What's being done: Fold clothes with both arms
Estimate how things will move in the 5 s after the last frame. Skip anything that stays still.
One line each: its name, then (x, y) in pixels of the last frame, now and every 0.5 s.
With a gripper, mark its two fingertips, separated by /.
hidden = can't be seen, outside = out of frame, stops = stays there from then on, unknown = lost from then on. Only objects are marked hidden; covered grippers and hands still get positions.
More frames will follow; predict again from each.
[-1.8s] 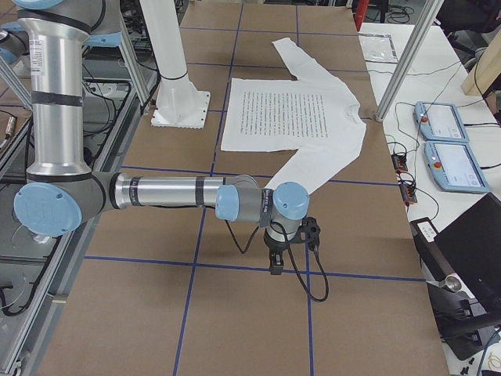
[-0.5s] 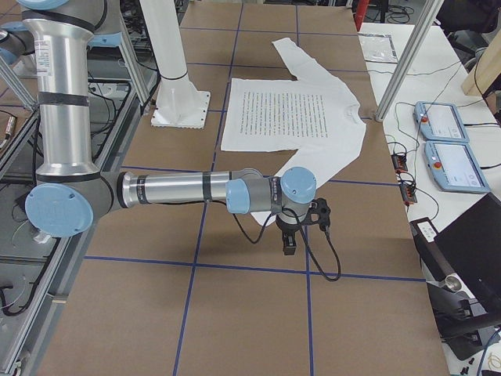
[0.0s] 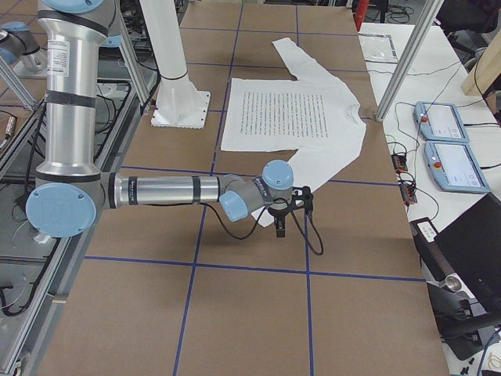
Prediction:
white long-sleeved printed shirt: (301, 122) (301, 122) (301, 122) (301, 122) (301, 122) (301, 122) (300, 120) (299, 116) (298, 114) (296, 112) (294, 110)
robot's right gripper: (277, 210)/(280, 233) (264, 208)/(266, 229) (262, 211)/(264, 231) (259, 213)/(261, 232) (259, 214)/(260, 227) (264, 214)/(264, 215) (278, 190)/(278, 191) (315, 124)/(315, 125) (324, 59)/(324, 60) (313, 46)/(313, 47) (309, 70)/(309, 71)

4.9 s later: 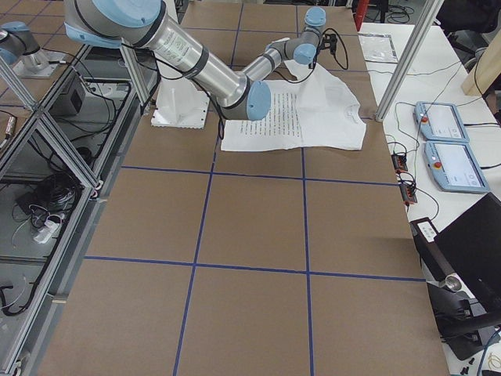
robot's left gripper: outside outside outside outside outside (280, 16)/(282, 22) (284, 30)/(285, 36) (283, 35)/(283, 42) stops
robot's right gripper: (309, 68)/(309, 68) (300, 77)/(300, 77) (302, 63)/(303, 71) (306, 55)/(308, 69) (309, 74)/(310, 87) (302, 102)/(307, 115) (300, 114)/(306, 128) (298, 115)/(304, 130) stops

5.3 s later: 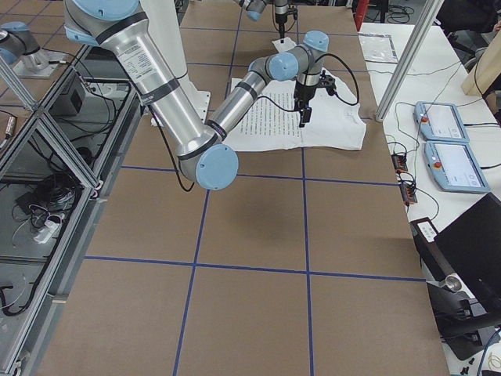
robot's left gripper: (281, 39)/(281, 44) (283, 42)/(283, 42) (287, 42)/(287, 42) (304, 44)/(304, 45) (324, 41)/(324, 41) (323, 62)/(324, 62) (318, 87)/(319, 87) (306, 106)/(306, 106) (299, 113)/(301, 114) (298, 107)/(302, 110) (288, 87)/(291, 90)
robot's right gripper: (296, 112)/(301, 127) (296, 112)/(301, 127) (295, 115)/(300, 130) (285, 131)/(289, 146) (277, 145)/(281, 162) (277, 148)/(281, 165) (278, 147)/(281, 163) (279, 146)/(281, 163) (279, 146)/(281, 163) (279, 143)/(281, 159) (267, 131)/(266, 146)

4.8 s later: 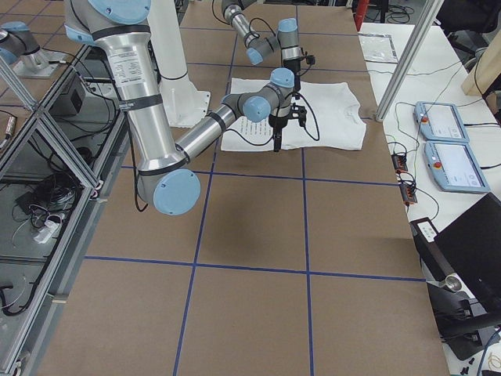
robot's left gripper: (293, 97)/(297, 100) (278, 68)/(279, 72) (268, 51)/(267, 55) (266, 51)/(266, 55) (266, 51)/(266, 56) (266, 52)/(266, 56) (266, 52)/(266, 56) (266, 52)/(266, 57) (267, 53)/(267, 58) (249, 67)/(251, 73) (235, 76)/(237, 84)
robot's right gripper: (275, 135)/(275, 151) (249, 126)/(247, 141) (229, 132)/(225, 146) (225, 139)/(222, 153) (224, 141)/(222, 152) (225, 142)/(222, 153) (226, 143)/(223, 153) (225, 146)/(224, 152) (225, 146)/(225, 146) (226, 135)/(226, 136) (227, 130)/(227, 130)

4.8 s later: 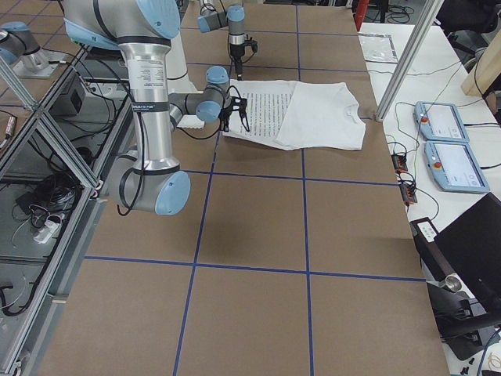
white long-sleeved printed shirt: (294, 114) (294, 114) (294, 114) (294, 114) (294, 114) (294, 114) (286, 112) (277, 110) (273, 108) (279, 108) (285, 107)
robot's left gripper: (238, 74)/(239, 81) (235, 78)/(237, 86) (235, 78)/(237, 86) (233, 79)/(235, 87) (233, 81)/(234, 87) (233, 84)/(233, 85) (231, 76)/(231, 76) (221, 60)/(221, 61) (209, 52)/(209, 52) (234, 50)/(234, 50) (267, 47)/(267, 47)
robot's right gripper: (227, 131)/(227, 131) (229, 129)/(229, 129) (230, 127)/(230, 128) (232, 127)/(232, 128) (233, 127)/(233, 128) (234, 127)/(234, 128) (235, 124)/(234, 124) (217, 117)/(217, 118) (206, 106)/(206, 107) (242, 101)/(242, 102) (275, 101)/(275, 102)

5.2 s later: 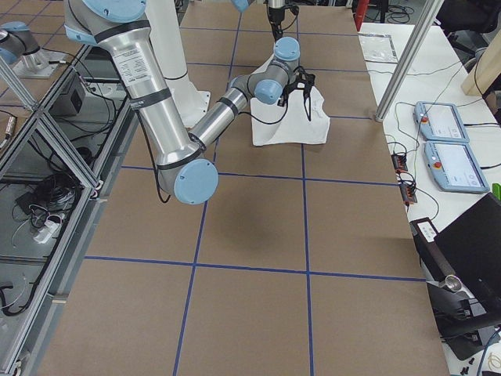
robot's left gripper: (277, 48)/(277, 48) (292, 57)/(292, 58) (303, 69)/(303, 69) (308, 73)/(308, 74) (309, 73)/(310, 74) (310, 67)/(315, 71) (308, 59)/(313, 64) (306, 55)/(312, 60) stops
robot's right gripper: (285, 103)/(285, 104) (304, 110)/(304, 111) (320, 122)/(320, 123) (323, 125)/(323, 126) (320, 121)/(320, 122) (317, 114)/(313, 129) (286, 119)/(282, 136) (261, 132)/(257, 148) (270, 128)/(267, 143) (273, 132)/(270, 145) (269, 135)/(268, 138)

